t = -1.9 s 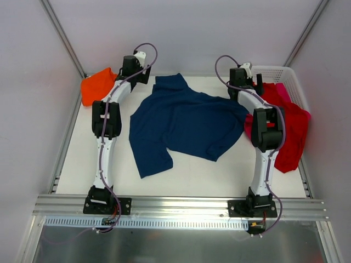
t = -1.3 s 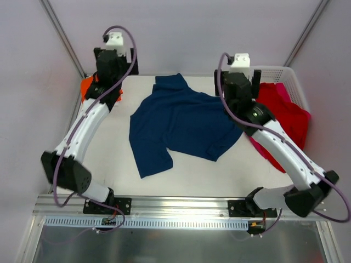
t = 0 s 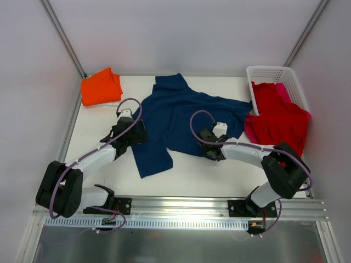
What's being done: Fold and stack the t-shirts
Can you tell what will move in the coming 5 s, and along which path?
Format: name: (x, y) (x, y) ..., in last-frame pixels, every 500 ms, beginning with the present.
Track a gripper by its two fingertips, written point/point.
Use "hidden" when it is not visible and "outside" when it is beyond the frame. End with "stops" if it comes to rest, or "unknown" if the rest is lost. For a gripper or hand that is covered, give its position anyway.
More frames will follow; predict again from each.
robot's left gripper: (130, 139)/(146, 136) (132, 140)/(148, 138) (133, 141)/(149, 138) (134, 141)/(149, 139) (133, 150)/(149, 147) (128, 165)/(145, 162) stops
robot's right gripper: (209, 152)/(218, 154) (211, 152)/(213, 153) (213, 152)/(216, 153) (215, 151)/(215, 151) (221, 145)/(221, 145) (222, 145)/(223, 145) (222, 145)/(223, 145) (216, 153)/(228, 154) (217, 155)/(220, 155) stops

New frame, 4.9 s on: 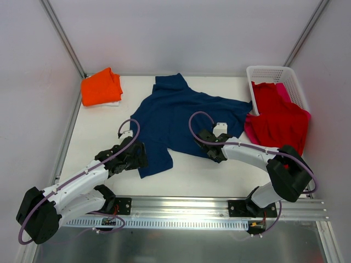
navy blue printed t-shirt: (182, 121) (182, 121) (182, 121) (182, 121) (182, 121) (182, 116) (184, 138) (185, 183) (148, 209) (178, 203) (188, 182)
robot's left gripper: (129, 165)/(146, 163) (129, 166)/(146, 163) (130, 170)/(144, 168) (134, 170)/(143, 169) (142, 168)/(142, 168) (145, 137)/(145, 137) (126, 117)/(126, 117) (85, 147)/(85, 147) (21, 227)/(21, 227) (94, 152)/(94, 152) (161, 113)/(161, 113)
robot's right gripper: (216, 155)/(222, 155) (220, 156)/(220, 157) (220, 156)/(220, 156) (219, 155)/(219, 155) (219, 155)/(219, 155) (227, 132)/(227, 132) (274, 120)/(274, 120) (284, 140)/(284, 140) (297, 161)/(297, 161) (296, 150)/(296, 150) (235, 119)/(235, 119)

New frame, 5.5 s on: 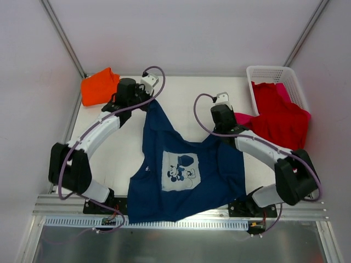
navy blue printed t-shirt: (183, 174) (181, 153) (180, 137) (179, 128) stops
robot's left gripper: (154, 100)/(154, 100) (154, 86)/(154, 86) (146, 82)/(146, 82) (135, 76)/(136, 76) (116, 69)/(131, 73) (144, 65)/(163, 71) (125, 104)/(145, 108) (118, 114)/(139, 117) stops
robot's right gripper: (232, 118)/(232, 118) (230, 104)/(230, 104) (239, 97)/(239, 97) (238, 93)/(239, 93) (236, 84)/(249, 78) (177, 64)/(194, 57) (151, 90)/(163, 91) (140, 87)/(150, 90) (145, 91)/(156, 96) (149, 88)/(159, 94) (154, 88)/(158, 91)

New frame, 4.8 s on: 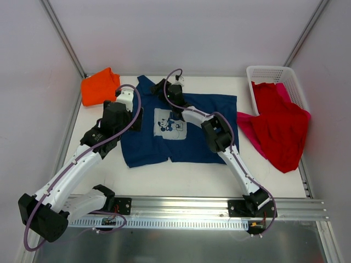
robot's left gripper: (118, 115)/(139, 119) (118, 115)/(139, 119) (120, 116)/(140, 121) (120, 116)/(141, 122) (121, 116)/(141, 122) (130, 120)/(149, 127) (124, 150)/(140, 142) (128, 169)/(138, 157) (128, 160)/(136, 148) (134, 153)/(134, 153) (129, 136)/(129, 136)
robot's right gripper: (151, 86)/(160, 92) (157, 89)/(157, 90) (167, 82)/(167, 82) (178, 66)/(177, 76) (177, 58)/(184, 68) (181, 73)/(197, 80) (200, 144)/(219, 146) (194, 156)/(214, 156) (193, 165)/(213, 164) (197, 167)/(217, 166) (197, 168)/(217, 167)

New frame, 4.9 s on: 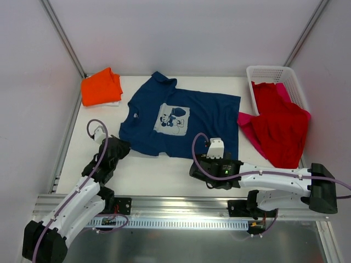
robot's left gripper: (129, 143)/(129, 143) (136, 126)/(139, 124) (144, 108)/(160, 103) (128, 154)/(145, 148) (123, 159)/(139, 150) (129, 149)/(143, 139) (135, 145)/(140, 141) (136, 146)/(137, 145) (132, 135)/(132, 135) (135, 147)/(138, 146) (129, 151)/(129, 151)
robot's right gripper: (198, 168)/(218, 167) (197, 167)/(217, 166) (197, 170)/(216, 167) (185, 172)/(204, 168) (183, 176)/(202, 171) (186, 175)/(206, 170) (188, 175)/(207, 170) (187, 175)/(206, 170) (185, 175)/(204, 170) (185, 176)/(204, 171) (182, 178)/(200, 172)

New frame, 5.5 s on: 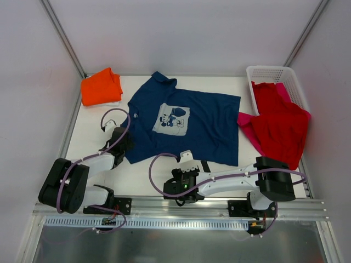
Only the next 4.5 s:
robot's left gripper: (131, 142)/(131, 142) (133, 151)/(133, 151) (127, 165)/(127, 165) (110, 154)/(125, 142) (106, 161)/(118, 147) (121, 151)/(130, 138) (122, 153)/(130, 141) (127, 156)/(129, 154) stops
robot's right gripper: (188, 179)/(206, 173) (188, 177)/(207, 172) (188, 178)/(207, 172) (188, 179)/(207, 173) (191, 179)/(210, 173) (186, 177)/(206, 171) (184, 177)/(203, 170) (186, 177)/(204, 171) (205, 168)/(223, 171) (225, 161)/(240, 171)

